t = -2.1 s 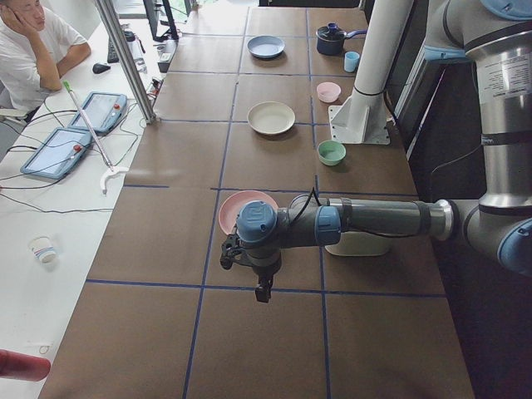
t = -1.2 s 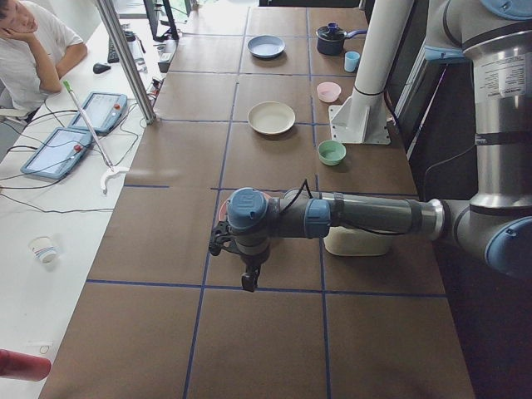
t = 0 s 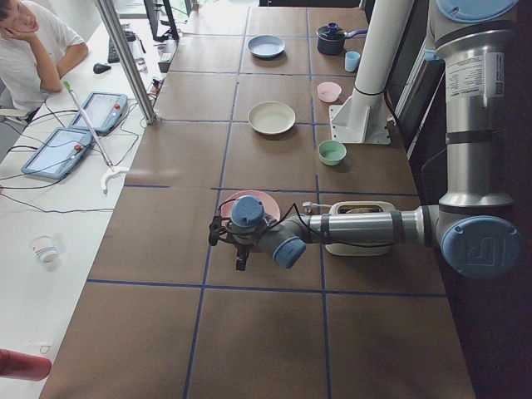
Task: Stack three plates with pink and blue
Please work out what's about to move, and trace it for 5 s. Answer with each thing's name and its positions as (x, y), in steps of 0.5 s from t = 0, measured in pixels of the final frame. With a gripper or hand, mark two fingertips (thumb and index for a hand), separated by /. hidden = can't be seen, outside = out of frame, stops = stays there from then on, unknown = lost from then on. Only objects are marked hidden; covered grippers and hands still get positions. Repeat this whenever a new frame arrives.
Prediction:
pink plate: (249, 214) (249, 213) (249, 211) (249, 200) (252, 165) (255, 130) (261, 119) (269, 117) stops
robot's left gripper: (247, 261)/(249, 236) (251, 252)/(252, 229) (250, 239)/(249, 235) (249, 223)/(249, 222) (240, 171)/(239, 170) (259, 138)/(259, 137) (275, 128)/(275, 127) (276, 130)/(276, 129) (271, 137)/(271, 127) (236, 170)/(242, 151) (209, 223)/(222, 201)
robot's right gripper: (265, 9)/(264, 3) (265, 10)/(264, 3) (265, 10)/(264, 3) (265, 10)/(264, 3) (265, 10)/(264, 3) (265, 10)/(264, 3) (265, 10)/(264, 3) (265, 10)/(264, 3) (265, 10)/(263, 3) (264, 12)/(262, 6) (266, 20)/(266, 14)

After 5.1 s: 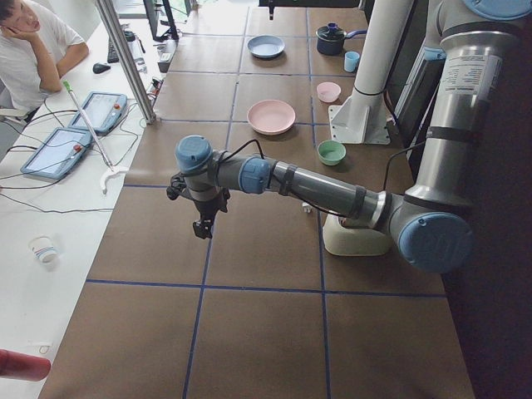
blue plate: (266, 47) (266, 47) (263, 47) (258, 47) (253, 48) (252, 59) (254, 78) (257, 97) (261, 109) (268, 113) (271, 115)
human hand on the left: (7, 31)/(2, 27) (7, 31)/(2, 27) (7, 31)/(2, 27) (7, 31)/(2, 27) (7, 31)/(2, 27) (10, 28)/(6, 25) (15, 24)/(15, 20) (20, 19)/(23, 15) (40, 30)/(45, 28) (72, 53)/(80, 56) (86, 62)/(93, 68)
robot's left gripper: (209, 237)/(223, 213) (232, 274)/(243, 246) (244, 285)/(253, 256) (248, 290)/(256, 260) stops
robot's right gripper: (267, 23)/(267, 17) (264, 36)/(266, 31) (262, 42)/(264, 37) (263, 43)/(263, 42) (259, 43)/(259, 43) (247, 46)/(248, 46) (250, 72)/(250, 72) (263, 95)/(263, 95) (270, 101)/(271, 101) (274, 96)/(276, 94) (262, 82)/(265, 75)

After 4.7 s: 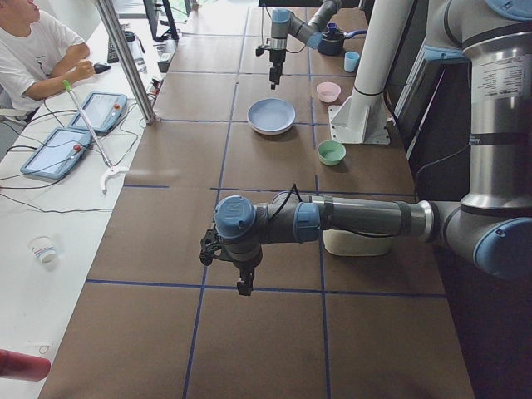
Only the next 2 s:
robot's right gripper: (271, 92)/(275, 88) (254, 69)/(255, 61) (243, 31)/(241, 24) (256, 10)/(253, 4) (264, 10)/(262, 4)

